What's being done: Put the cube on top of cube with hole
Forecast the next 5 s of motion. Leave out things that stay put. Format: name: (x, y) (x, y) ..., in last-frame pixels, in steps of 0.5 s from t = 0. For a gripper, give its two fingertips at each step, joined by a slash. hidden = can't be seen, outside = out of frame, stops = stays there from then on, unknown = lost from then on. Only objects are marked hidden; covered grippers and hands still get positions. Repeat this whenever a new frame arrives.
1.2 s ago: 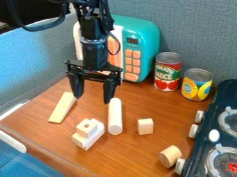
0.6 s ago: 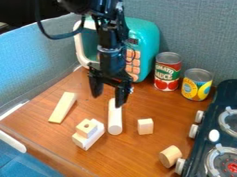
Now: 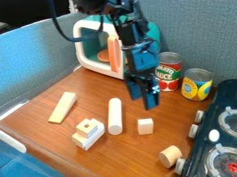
small wooden cube: (146, 126) (146, 126) (146, 126) (146, 126) (146, 126) (144, 125) (133, 120) (115, 117) (96, 115) (81, 114) (83, 117)
black robot gripper: (136, 99)/(150, 109) (132, 104)/(146, 118) (130, 111)/(143, 126) (129, 117)/(142, 133) (132, 119)/(144, 134) (139, 125)/(144, 134) (129, 120)/(136, 127) (108, 120)/(117, 126) (88, 119)/(98, 125) (71, 119)/(83, 125) (73, 122)/(84, 128)

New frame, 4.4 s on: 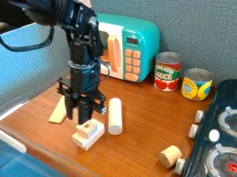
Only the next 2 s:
small wooden cube: (81, 113) (83, 116) (84, 119) stops
black robot gripper: (71, 119)/(83, 125) (73, 121)/(84, 127) (74, 124)/(86, 130) (72, 119)/(90, 126) (70, 108)/(96, 117)

